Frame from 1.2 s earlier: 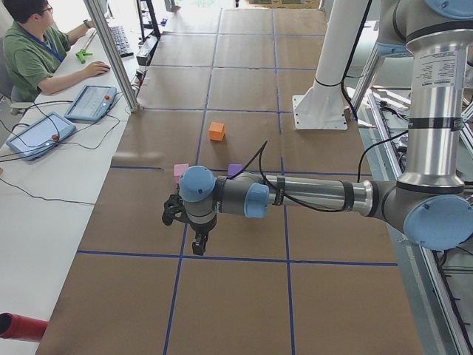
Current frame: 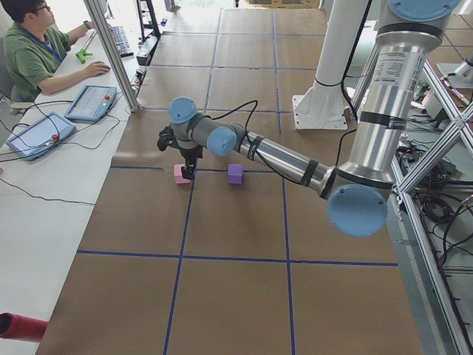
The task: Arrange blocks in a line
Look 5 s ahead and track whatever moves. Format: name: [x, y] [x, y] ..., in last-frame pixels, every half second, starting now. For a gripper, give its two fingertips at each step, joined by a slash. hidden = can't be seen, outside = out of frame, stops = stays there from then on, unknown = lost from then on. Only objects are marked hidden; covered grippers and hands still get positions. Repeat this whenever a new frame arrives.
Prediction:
orange block: hidden hidden [217, 132] [217, 132] [217, 132] [215, 135] [212, 153] [211, 169] [212, 174] stops
black robot gripper: [187, 179]/[190, 172] [198, 158]/[201, 151] [209, 137]/[211, 131] [213, 135]/[214, 129] [214, 137]/[216, 130] [214, 140]/[215, 133] [211, 157]/[212, 150] [210, 175]/[211, 167] [209, 176]/[210, 169] [198, 183]/[201, 175] [174, 216]/[179, 207]

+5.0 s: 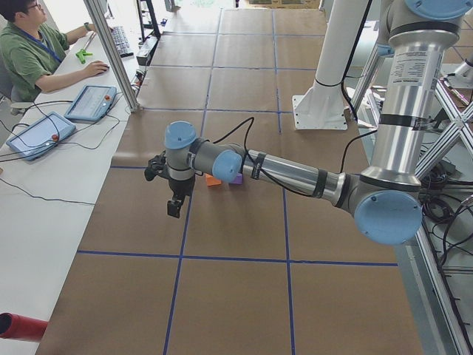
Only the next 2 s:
black robot gripper: [174, 217]/[178, 209] [180, 231]/[184, 222] [187, 245]/[190, 236] [194, 259]/[197, 250] [190, 255]/[194, 247]

